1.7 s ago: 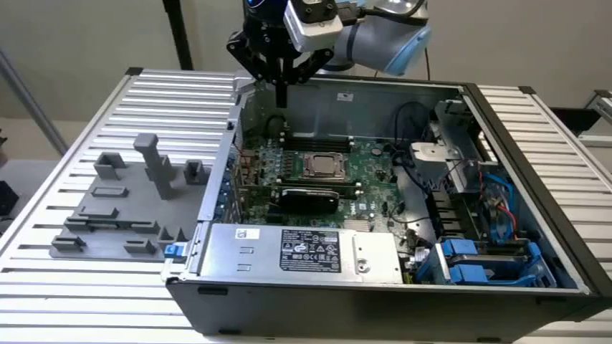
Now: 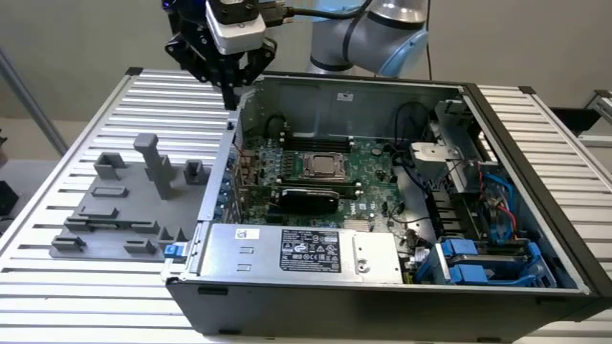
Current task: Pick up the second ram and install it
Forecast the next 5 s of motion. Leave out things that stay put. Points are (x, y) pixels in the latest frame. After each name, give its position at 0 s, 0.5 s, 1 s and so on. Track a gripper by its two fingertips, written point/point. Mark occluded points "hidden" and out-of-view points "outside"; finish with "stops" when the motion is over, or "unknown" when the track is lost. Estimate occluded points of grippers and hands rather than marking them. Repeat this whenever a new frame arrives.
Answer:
black two-finger gripper: (229, 110)/(234, 109) (211, 113)/(217, 112) (194, 115)/(200, 114) (177, 118)/(182, 117) (159, 121)/(165, 120) (142, 124)/(148, 123) (127, 127)/(132, 126) (111, 131)/(117, 130) (98, 136)/(104, 135) (92, 142)/(98, 141) (86, 148)/(92, 147)

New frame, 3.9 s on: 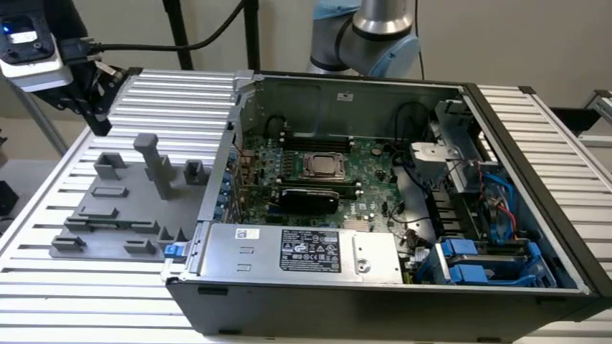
black two-finger gripper: (99, 135)/(105, 134) (93, 141)/(99, 140) (87, 146)/(93, 145) (82, 151)/(88, 150) (82, 152)/(88, 151) (82, 153)/(87, 152) (81, 155)/(87, 154) (82, 156)/(88, 155) (83, 158)/(89, 157) stops

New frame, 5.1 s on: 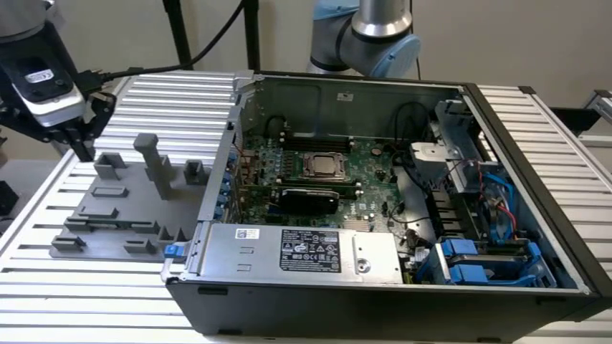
black two-finger gripper: (85, 161)/(91, 161) (86, 164)/(92, 163) (87, 166)/(92, 165) (88, 168)/(93, 166) (88, 170)/(93, 168) (89, 171)/(94, 169) (89, 173)/(94, 171) (90, 174)/(95, 172) (91, 176)/(96, 173) stops

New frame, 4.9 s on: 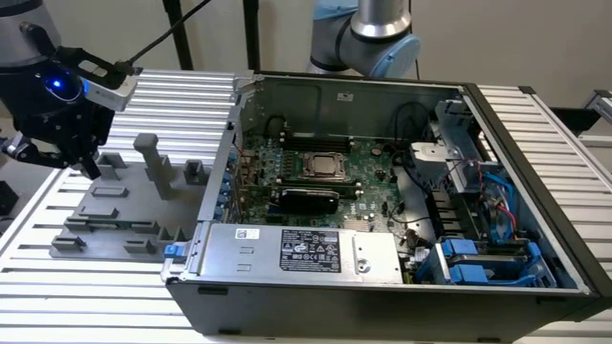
black two-finger gripper: (93, 179)/(98, 176) (96, 181)/(100, 179) (99, 184)/(103, 181) (102, 187)/(105, 184) (103, 186)/(106, 184) (102, 188)/(105, 185) (100, 191)/(104, 187) (98, 195)/(104, 188) (98, 202)/(106, 191) (98, 209)/(108, 193) (99, 213)/(109, 197)

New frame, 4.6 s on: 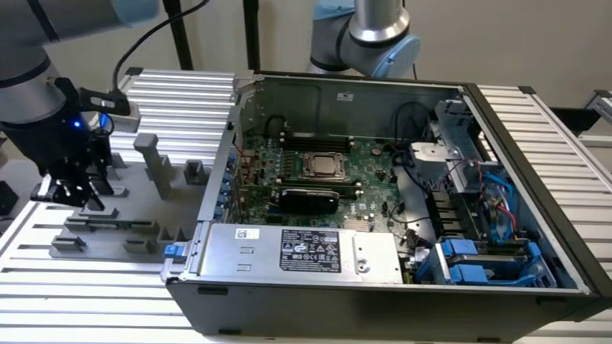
black two-finger gripper: (98, 210)/(108, 194) (100, 214)/(110, 198) (102, 218)/(112, 202) (104, 222)/(113, 206) (106, 226)/(115, 210) (108, 228)/(116, 213) (109, 229)/(117, 213) (110, 230)/(118, 214) (111, 231)/(119, 215) stops

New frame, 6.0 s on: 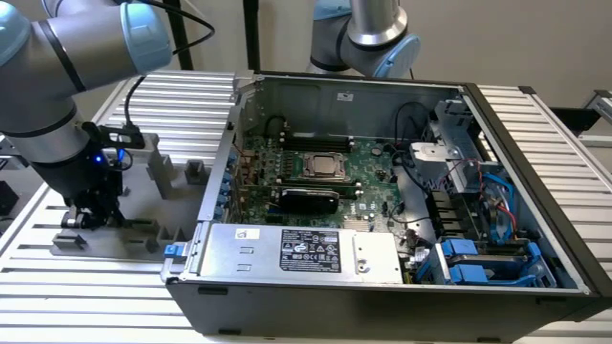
green RAM stick: (111, 224) (111, 224) (111, 224) (109, 220) (106, 215) (101, 207) (96, 198) (91, 189) (89, 179) (90, 168) (93, 159)
black two-finger gripper: (114, 226)/(117, 222) (114, 226)/(117, 222) (114, 226)/(117, 222) (113, 223)/(115, 219) (110, 217)/(113, 213) (105, 210)/(108, 206) (100, 201)/(103, 197) (95, 191)/(98, 187) (93, 182)/(95, 178) (94, 171)/(97, 167) (98, 162)/(100, 159)

